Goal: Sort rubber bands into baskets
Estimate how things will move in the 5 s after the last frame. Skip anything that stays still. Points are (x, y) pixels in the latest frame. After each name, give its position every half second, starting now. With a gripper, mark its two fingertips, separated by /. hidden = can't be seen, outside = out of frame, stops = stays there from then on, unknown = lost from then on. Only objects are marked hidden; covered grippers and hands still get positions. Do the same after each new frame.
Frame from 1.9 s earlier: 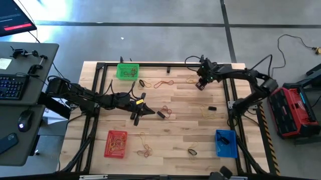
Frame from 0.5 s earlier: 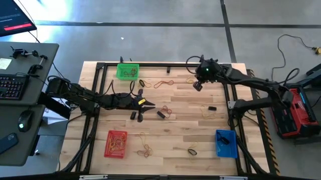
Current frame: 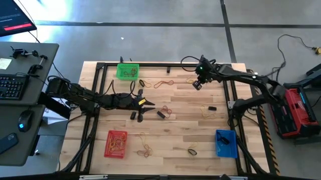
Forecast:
yellow rubber band: hidden hidden hidden hidden hidden (190, 80) (178, 86) (169, 96) stops
robot's left gripper: (155, 105)/(155, 108) (155, 105)/(155, 108) (155, 106)/(155, 109) (155, 106)/(155, 109) (154, 105)/(155, 108) (154, 103)/(154, 106) (158, 96)/(159, 101) (167, 93)/(170, 101) (168, 91)/(172, 99) (170, 91)/(173, 99) (171, 94)/(172, 97)
robot's right gripper: (199, 79)/(199, 79) (202, 82)/(204, 80) (200, 83)/(201, 82) (201, 80)/(201, 80) (198, 75)/(198, 75) (189, 76)/(189, 76) (178, 86)/(178, 86) (171, 92)/(171, 92) (169, 93)/(169, 93) stops

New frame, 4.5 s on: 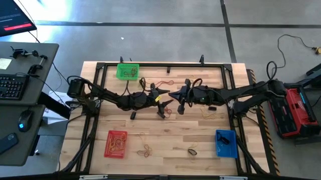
yellow rubber band: (167, 96) (168, 98) (169, 99) (170, 100) (155, 88) (139, 77) hidden hidden hidden hidden hidden
robot's left gripper: (170, 91)/(173, 99) (171, 94)/(172, 97) (172, 97)/(172, 97) (169, 96)/(169, 96) (152, 81)/(152, 81) (133, 64)/(133, 64) (127, 64)/(127, 64) (128, 70)/(128, 70) (127, 70)/(127, 70) (128, 72)/(128, 72) (126, 72)/(126, 73)
robot's right gripper: (169, 94)/(169, 94) (169, 95)/(169, 95) (169, 95)/(169, 95) (170, 94)/(173, 89) (171, 95)/(173, 89) stops

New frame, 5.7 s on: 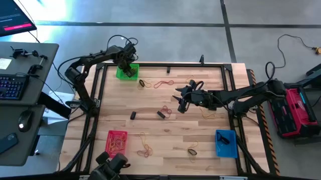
robot's left gripper: (125, 69)/(126, 71) (138, 65)/(138, 65) (144, 75)/(144, 75) (146, 82)/(147, 83) (147, 84)/(147, 84) stops
robot's right gripper: (173, 96)/(175, 90) (174, 96)/(177, 91) (169, 94)/(172, 89) (170, 81)/(174, 78) (168, 71)/(174, 69) (165, 70)/(171, 67) (166, 71)/(172, 70) (168, 71)/(170, 70) (169, 71)/(169, 71) (169, 71)/(169, 71) (172, 73)/(172, 73)

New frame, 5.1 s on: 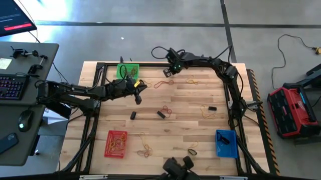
robot's right gripper: (172, 73)/(172, 73) (175, 77)/(175, 77) (176, 79)/(176, 79) (183, 85)/(183, 85) (189, 92)/(189, 92) (194, 99)/(194, 99) (201, 108)/(201, 108) (206, 117)/(206, 117) (216, 130)/(216, 130) (226, 136)/(226, 136) (223, 141)/(223, 141)

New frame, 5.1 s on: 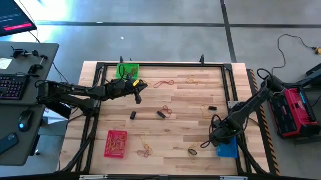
robot's left gripper: (148, 85)/(148, 85) (147, 84)/(148, 85) (147, 84)/(148, 85) (147, 86)/(147, 87) (147, 88)/(147, 89) (146, 89)/(146, 89) (145, 87)/(145, 88) (143, 87)/(144, 88) (144, 88)/(144, 89) (144, 90)/(144, 90) (142, 92)/(143, 92)
robot's right gripper: (224, 141)/(224, 141) (225, 143)/(227, 142) (230, 146)/(234, 143) (217, 138)/(220, 134) (189, 119)/(192, 117) (167, 99)/(170, 96) (155, 86)/(158, 83) (154, 84)/(158, 82) stops

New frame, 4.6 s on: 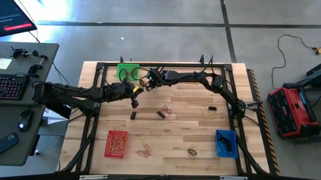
robot's left gripper: (144, 90)/(144, 90) (142, 95)/(142, 96) (141, 98)/(141, 98) (138, 96)/(138, 96) stops
robot's right gripper: (151, 83)/(155, 81) (152, 84)/(156, 81) (152, 85)/(156, 82) (151, 85)/(155, 83) (148, 86)/(150, 84) (149, 85)/(151, 84) (145, 89)/(147, 86) (145, 89)/(147, 87) (145, 90)/(149, 85) (146, 88)/(148, 86) (146, 90)/(146, 90)

